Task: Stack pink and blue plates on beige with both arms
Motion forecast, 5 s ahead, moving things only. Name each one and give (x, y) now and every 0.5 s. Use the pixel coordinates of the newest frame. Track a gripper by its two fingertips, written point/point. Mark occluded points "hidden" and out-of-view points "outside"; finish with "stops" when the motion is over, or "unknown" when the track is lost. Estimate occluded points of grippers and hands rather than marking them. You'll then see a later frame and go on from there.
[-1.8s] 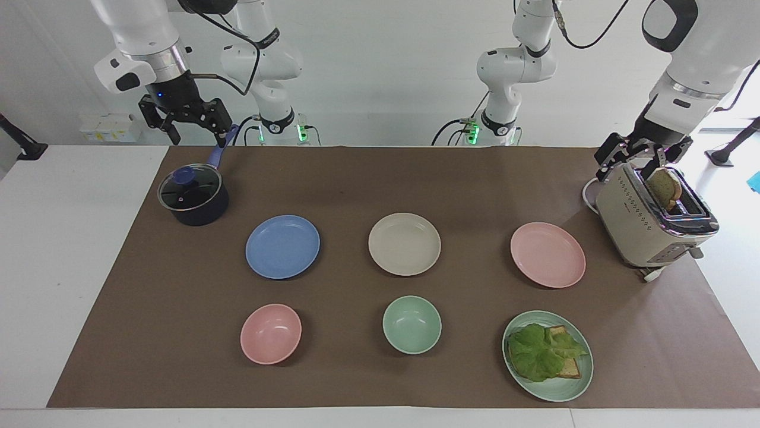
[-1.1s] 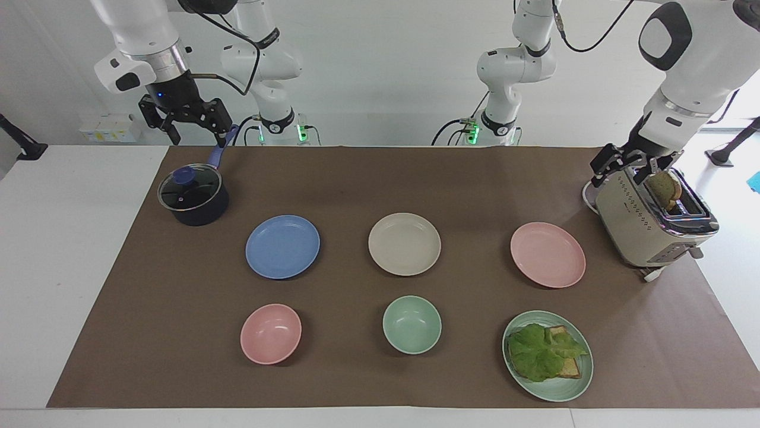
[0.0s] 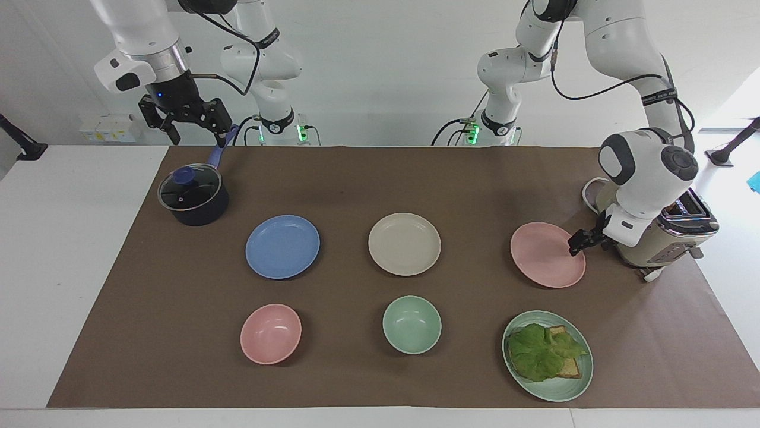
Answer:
pink plate: (547, 254) (547, 254) (547, 256) (545, 253) (519, 243) (451, 230) (404, 227) (406, 237) stops
robot's left gripper: (574, 253)/(604, 247) (563, 257)/(591, 252) (572, 257)/(580, 255) (583, 244)/(585, 244) (554, 237)/(556, 237) (472, 229)/(474, 229) (438, 229)/(440, 229) (442, 234)/(443, 234) (433, 232)/(456, 235) (473, 238)/(505, 240) (562, 217)/(598, 219)
robot's right gripper: (178, 141)/(221, 144) (178, 141)/(221, 144) (178, 141)/(221, 144) (178, 141)/(221, 144) (178, 141)/(221, 144) (176, 141)/(218, 144) (179, 144)/(221, 147) (204, 184)/(242, 184) (226, 223)/(262, 221) (237, 242)/(270, 238) (236, 251)/(265, 246)

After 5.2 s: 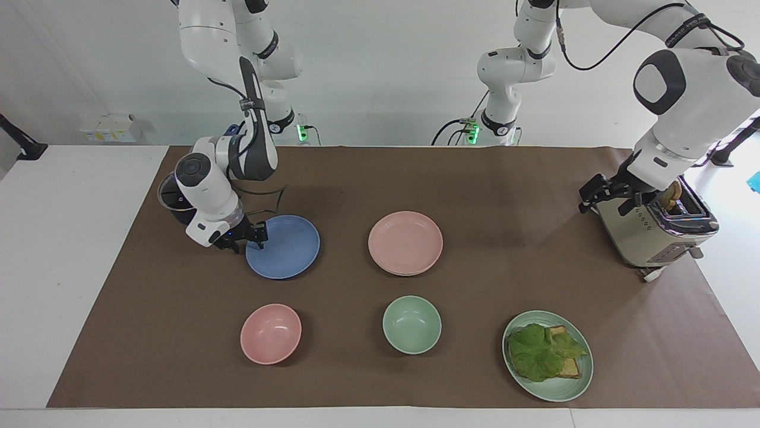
blue plate: (283, 246) (283, 242) (307, 232) (362, 234) (396, 239) (405, 242) stops
robot's left gripper: (584, 210)/(621, 211) (603, 178)/(646, 180) stops
robot's right gripper: (238, 251)/(260, 247) (246, 244)/(250, 243) (267, 231)/(269, 231) (329, 227)/(331, 227) (366, 234)/(367, 234) (370, 240)/(372, 240) (342, 249)/(370, 246) (281, 235)/(318, 235) (238, 188)/(278, 191) (192, 151)/(232, 157) (169, 148)/(208, 156)

